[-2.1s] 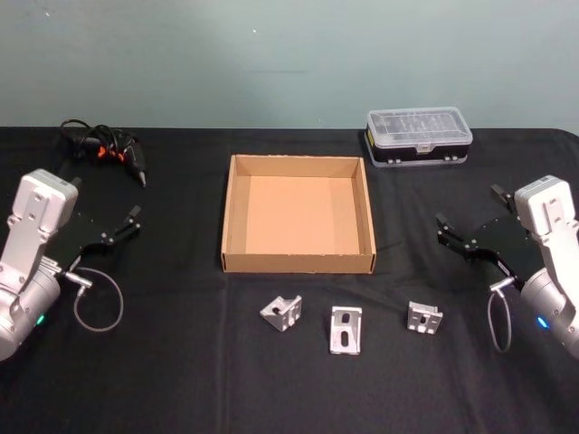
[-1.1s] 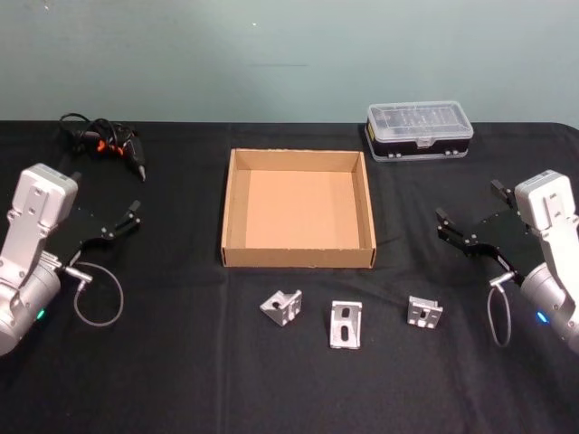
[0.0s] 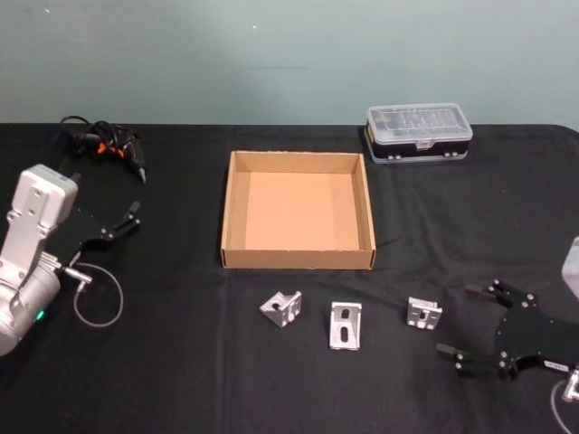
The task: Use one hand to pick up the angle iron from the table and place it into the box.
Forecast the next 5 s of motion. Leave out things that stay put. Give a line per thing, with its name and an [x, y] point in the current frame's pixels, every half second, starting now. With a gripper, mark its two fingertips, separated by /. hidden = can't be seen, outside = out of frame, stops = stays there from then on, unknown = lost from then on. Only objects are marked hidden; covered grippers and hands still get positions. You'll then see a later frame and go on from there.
silver angle bracket: [424, 316] [424, 316] [424, 316] [425, 315] [425, 313] [415, 284] [382, 218] [332, 179] [319, 185] [300, 207] [297, 212]
robot's right gripper: [444, 349]/[471, 292] [430, 346]/[455, 293] [415, 339]/[441, 290] [418, 331]/[437, 296] [427, 319]/[433, 307] [430, 315]/[433, 310] [389, 218]/[392, 214] [330, 176]/[334, 173] [319, 177]/[323, 174] [315, 180]/[327, 171] [305, 186]/[334, 164]

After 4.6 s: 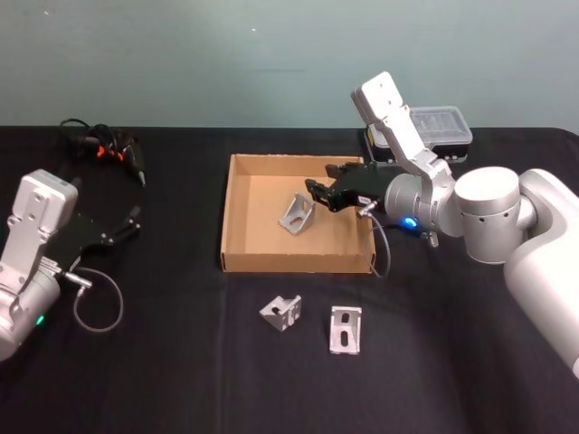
silver angle bracket: [346, 328] [346, 328] [346, 328] [346, 328] [346, 328] [346, 328] [346, 328] [346, 328] [343, 329] [339, 312] [335, 269]
robot's right gripper: [312, 181]/[328, 169] [304, 188]/[337, 163] [323, 212]/[360, 179] [355, 291]/[386, 242] [359, 350]/[383, 296] [338, 344]/[361, 295] [323, 334]/[347, 289] [326, 328]/[344, 294] [334, 317]/[341, 305] [337, 314]/[340, 309] [333, 262]/[337, 256]

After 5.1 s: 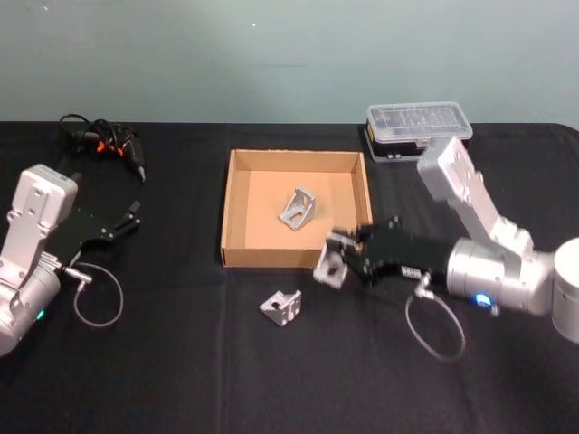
silver angle bracket: [334, 260] [338, 216] [338, 219] stops
robot's right gripper: [333, 244]/[336, 239] [337, 186]/[341, 182] [335, 194]/[339, 190] [331, 196]/[340, 187] [322, 203]/[347, 179] [317, 206]/[352, 172] [315, 247]/[351, 205] [294, 318]/[334, 272] [274, 333]/[317, 292] [263, 324]/[308, 286] [265, 317]/[309, 282]

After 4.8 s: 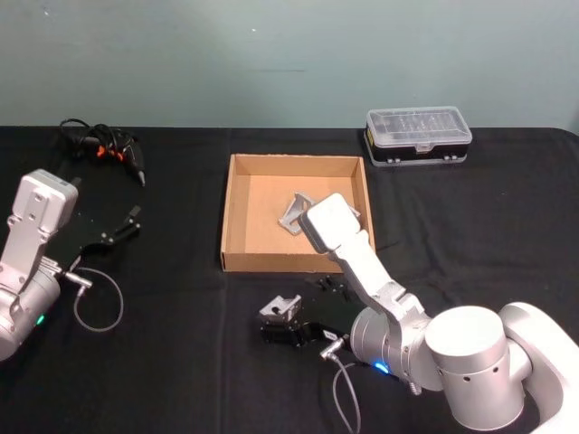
silver angle bracket: [281, 311] [281, 311] [281, 311] [281, 308] [284, 280] [289, 233] [288, 193] [268, 207] [261, 208] [259, 219] [258, 223]
robot's right gripper: [264, 319]/[308, 282] [260, 317]/[304, 282] [262, 315]/[301, 284] [272, 308]/[292, 292] [271, 304]/[291, 288] [273, 237]/[294, 219] [280, 187]/[301, 172] [259, 200]/[278, 187] [253, 206]/[272, 193] [250, 208]/[276, 190] [243, 213]/[285, 185]

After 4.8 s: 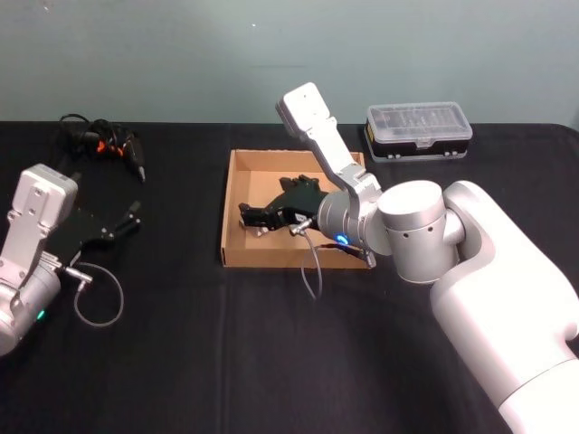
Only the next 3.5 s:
robot's right gripper: [245, 211]/[282, 186] [244, 212]/[286, 183] [266, 193]/[311, 164] [328, 197]/[378, 173] [366, 203]/[420, 183] stops

